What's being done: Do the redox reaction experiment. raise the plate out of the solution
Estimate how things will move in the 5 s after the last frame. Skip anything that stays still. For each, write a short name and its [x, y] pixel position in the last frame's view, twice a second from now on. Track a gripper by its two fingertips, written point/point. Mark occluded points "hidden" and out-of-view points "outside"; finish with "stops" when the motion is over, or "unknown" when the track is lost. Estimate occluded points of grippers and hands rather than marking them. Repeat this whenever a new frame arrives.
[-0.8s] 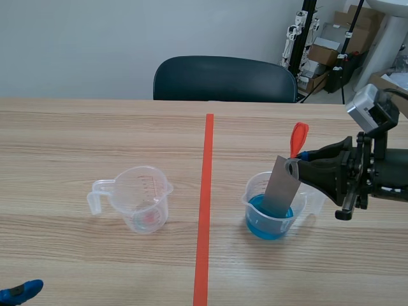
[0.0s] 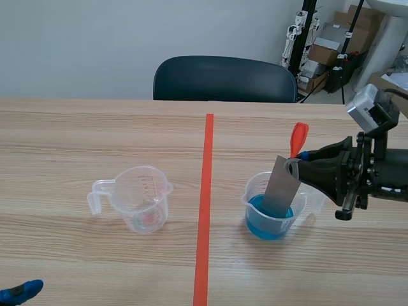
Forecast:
metal plate with red handle: [284, 178] [284, 164] [285, 150] [286, 154] [284, 156] [290, 134] [306, 101] [313, 98] [317, 100] stops
robot's left gripper: [37, 294]/outside [37, 294]/outside outside outside outside outside [75, 166]/[75, 166] [143, 152]/[143, 152] [176, 135]/[176, 135] [205, 155]/[205, 155] [205, 160]/[205, 160]
robot's right gripper: [293, 165]/[294, 165] [303, 144]/[304, 143] [297, 125]/[298, 124] [295, 145]/[296, 144] [297, 133]/[297, 132] [303, 111]/[303, 110] [326, 66]/[326, 65] [335, 65]/[336, 64] [339, 66]/[339, 65] stops

